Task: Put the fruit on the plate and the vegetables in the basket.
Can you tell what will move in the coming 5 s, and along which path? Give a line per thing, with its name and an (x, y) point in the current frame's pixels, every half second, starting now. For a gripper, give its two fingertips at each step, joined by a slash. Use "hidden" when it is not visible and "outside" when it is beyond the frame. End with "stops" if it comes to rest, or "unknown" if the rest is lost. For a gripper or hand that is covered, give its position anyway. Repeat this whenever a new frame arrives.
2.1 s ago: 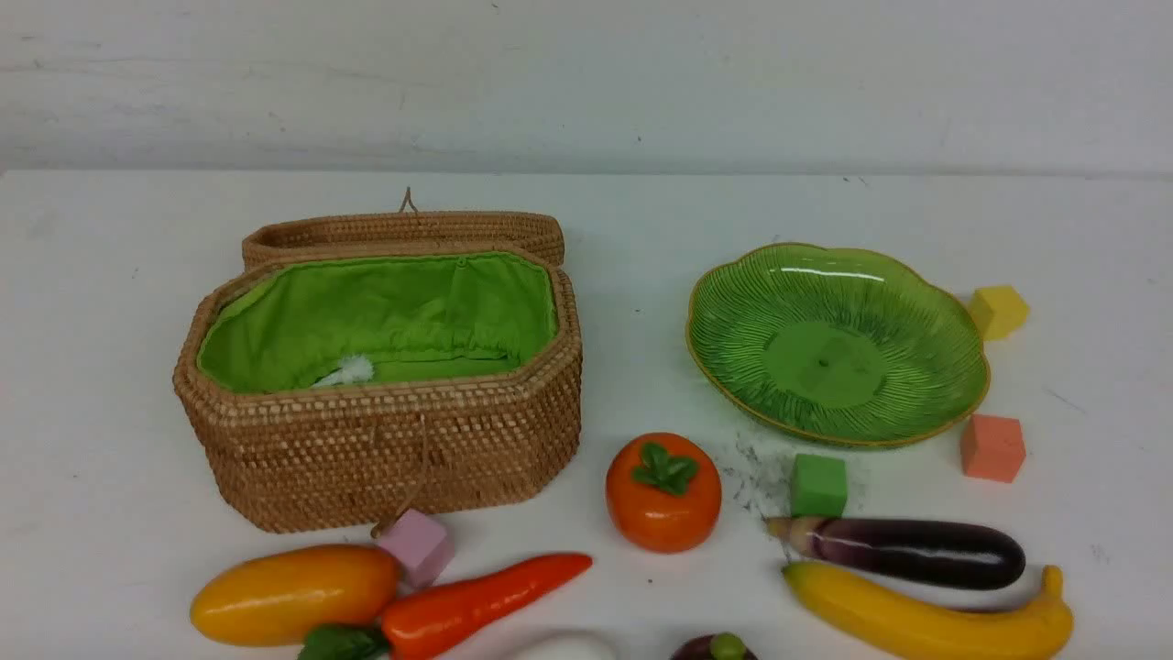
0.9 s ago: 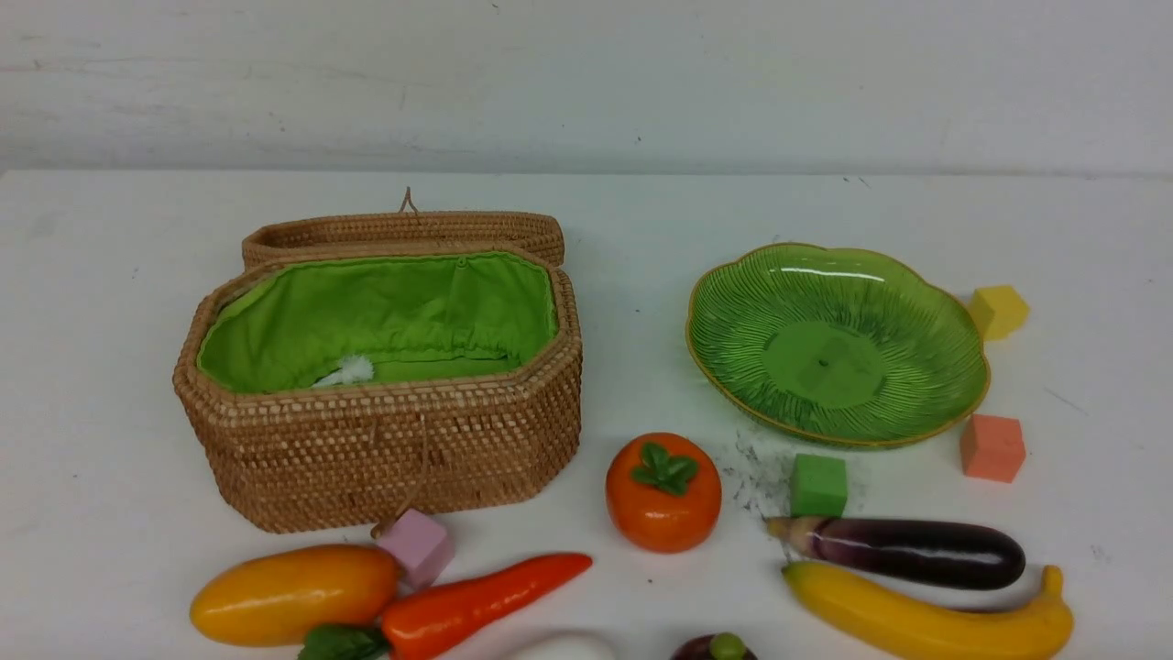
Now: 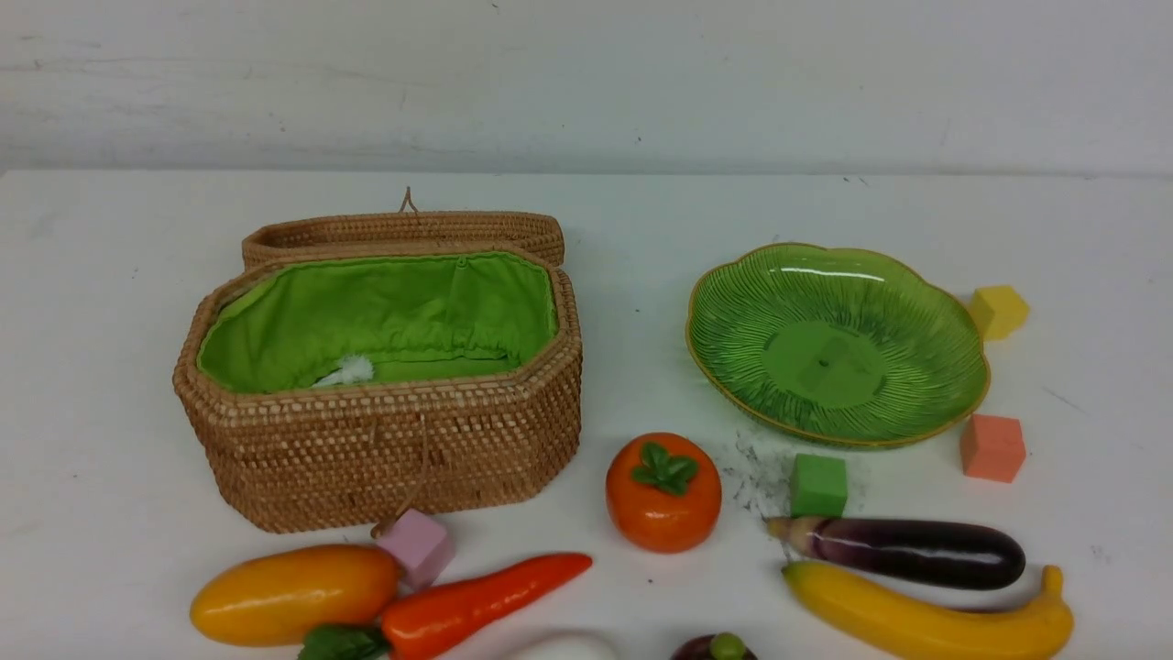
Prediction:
robot's left gripper: outside outside outside outside outside outside outside (2, 632)/(56, 603) (10, 655)/(65, 626) (4, 656)/(60, 628) outside/(57, 643)

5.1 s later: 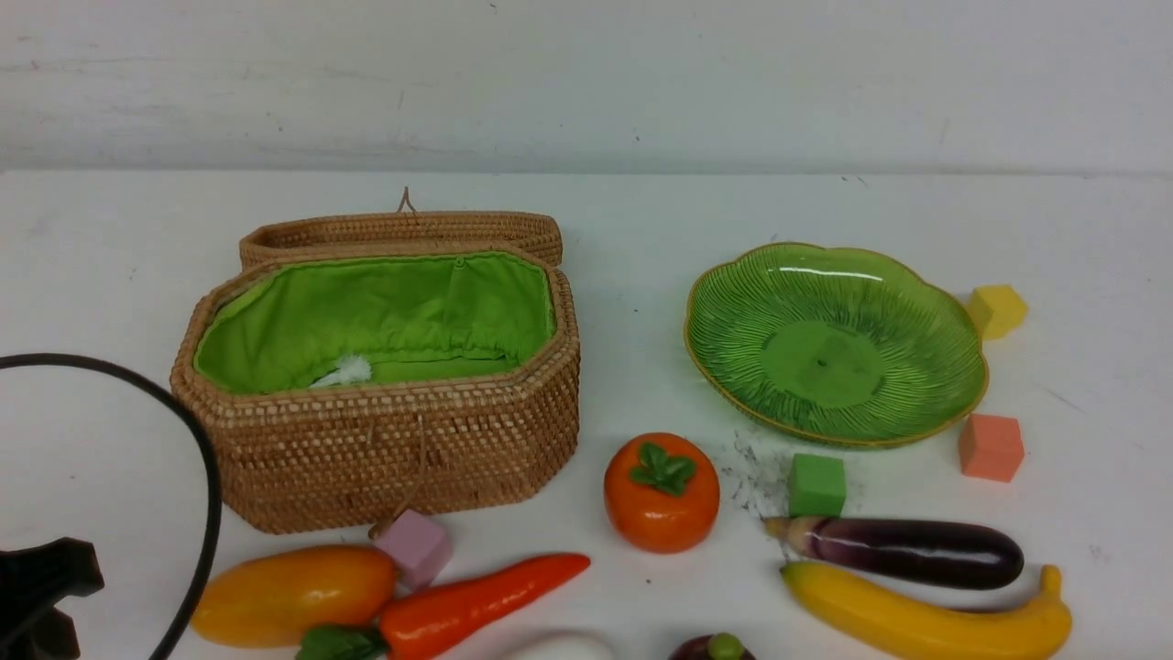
white radish with green leaves: (565, 653) (565, 653) (565, 653) (565, 653) hidden hidden hidden hidden hidden (433, 561) (354, 419)
robot's left gripper: outside/(59, 643) (8, 624)/(142, 602) (181, 546)/(280, 532) (427, 638)/outside (496, 658)/outside outside outside outside (481, 647)/outside (465, 525)/(538, 591) (361, 367)/(443, 410)

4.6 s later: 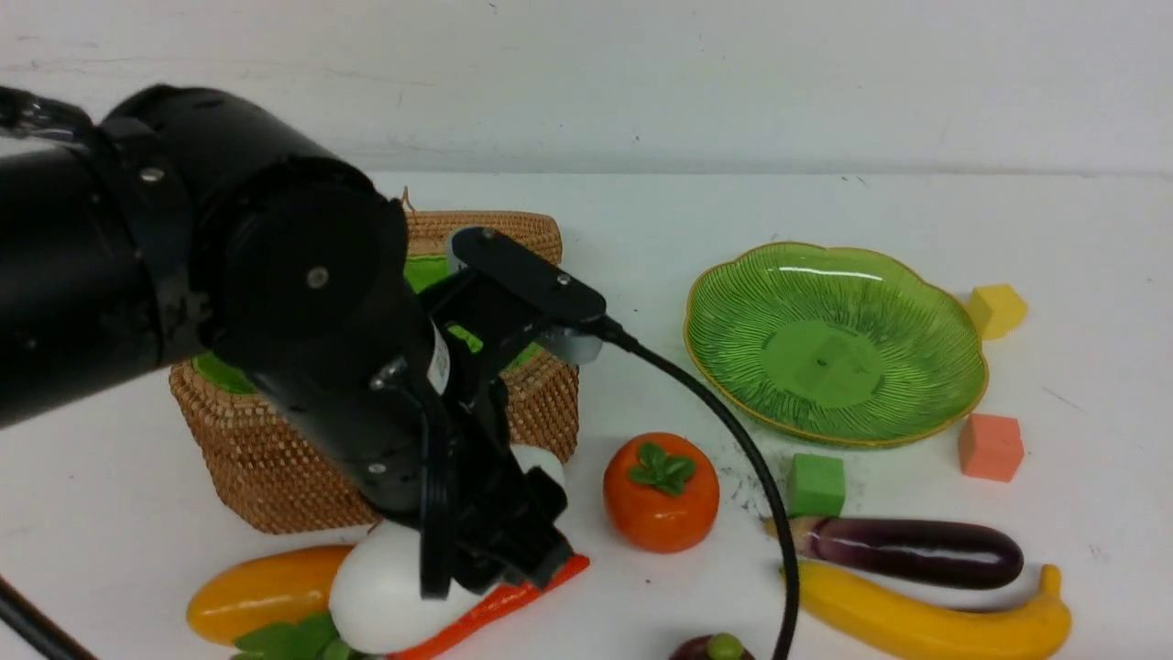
white radish with green leaves: (433, 561) (335, 384) (349, 275) (375, 277) (379, 283) (382, 302) (401, 345) (422, 370) (422, 370) hidden hidden
robot's left gripper: (450, 497)/(523, 564) (342, 321)/(426, 357) (357, 192)/(412, 255) (397, 229)/(454, 281) (400, 237)/(461, 286) (391, 239)/(456, 286) (386, 238)/(461, 292) (333, 208)/(405, 250) (356, 489)/(416, 527) (498, 538)/(529, 605) (496, 591)/(523, 648)

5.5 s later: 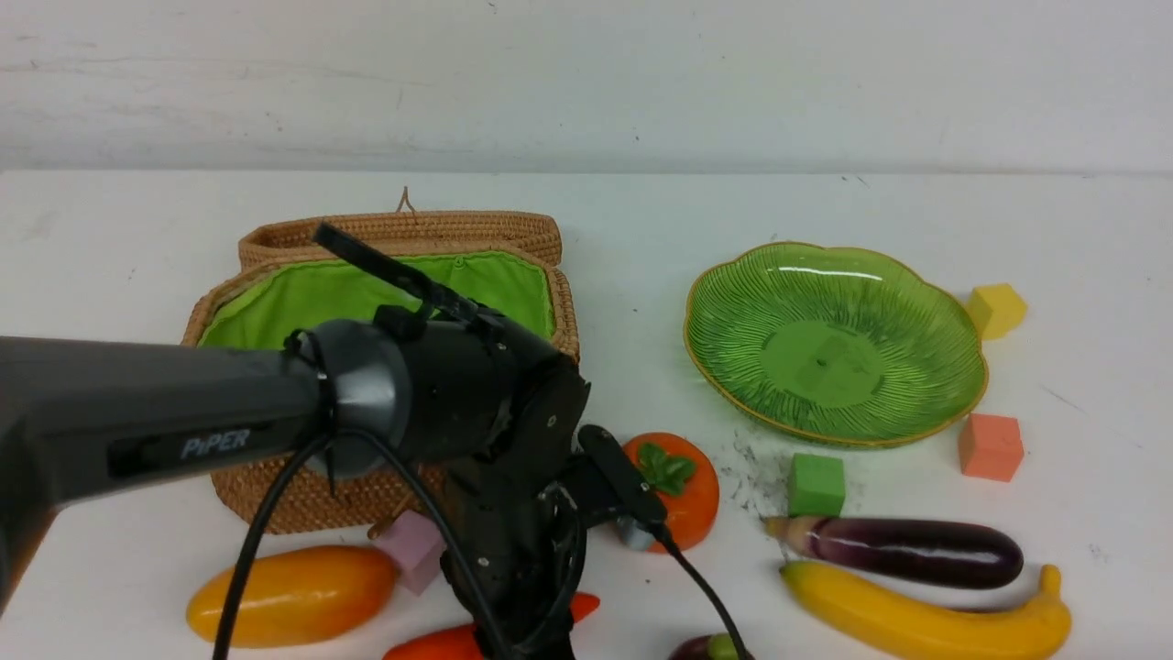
orange carrot with green leaves: (462, 649) (387, 500) (359, 233) (384, 277) (409, 321) stops
yellow-orange mango: (293, 594) (293, 594) (293, 594) (293, 594) (293, 594) (293, 594) (293, 594) (292, 595) (299, 596) (346, 589) (392, 581)
robot's left gripper: (503, 628)/outside (470, 453)/(491, 502) (423, 170)/(445, 217) (440, 247)/(461, 296) (404, 253)/(443, 340) (392, 280)/(433, 363) (260, 440)/(306, 509) (258, 556)/(301, 658) (262, 566)/(305, 654) (255, 603)/outside (321, 586)/(382, 645)

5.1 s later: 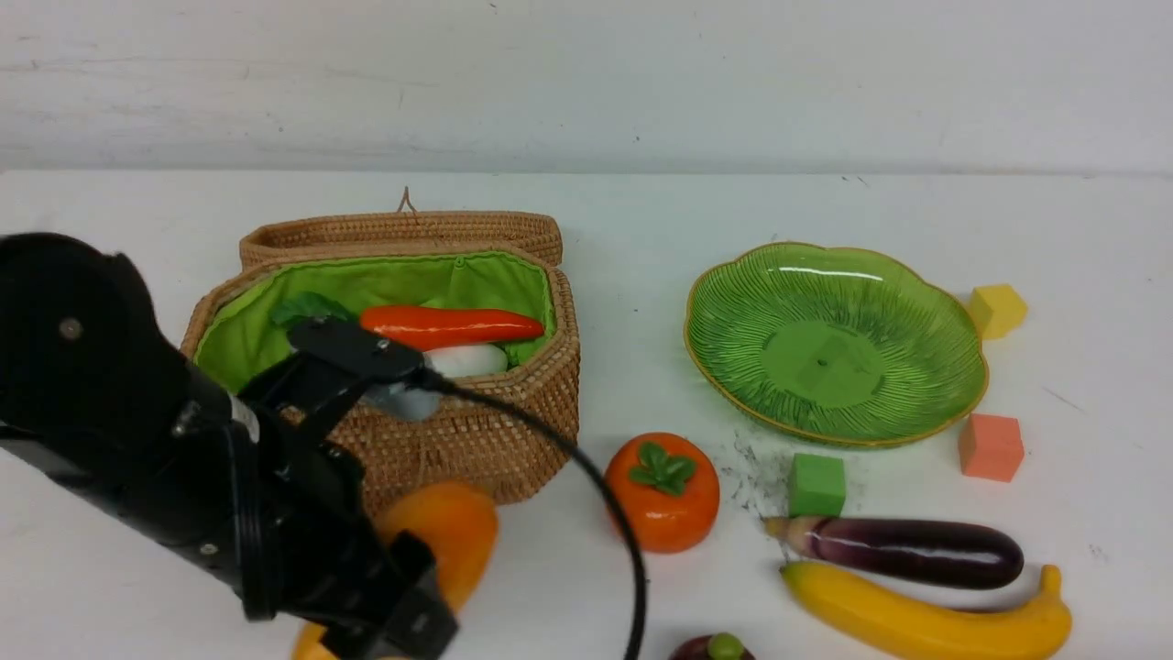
yellow-orange mango: (401, 579) (556, 448) (748, 327) (817, 310) (831, 318) (866, 338) (906, 365) (918, 376) stops
robot's left gripper: (363, 590)/(430, 639) (525, 515)/(582, 562) (722, 333)/(783, 383) (818, 301)/(878, 337) (806, 322)/(863, 359) (791, 335)/(864, 381) (754, 243)/(803, 282) outside outside outside outside

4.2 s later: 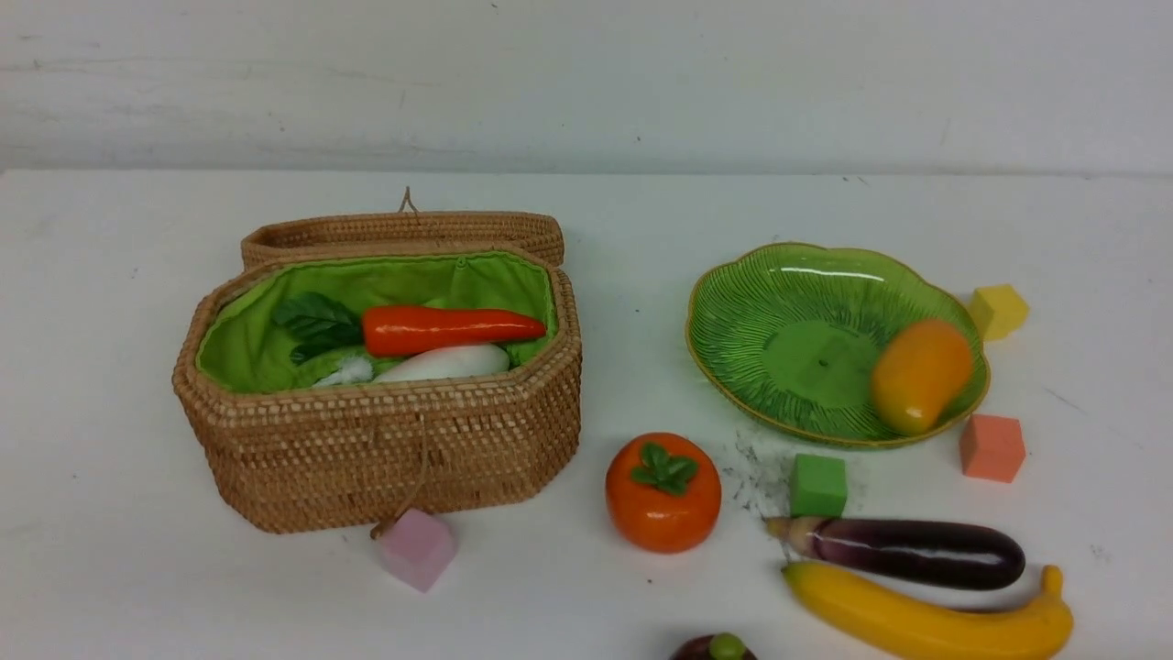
robot's right gripper: outside outside outside outside outside outside outside outside outside outside (975, 548)/(1012, 547)

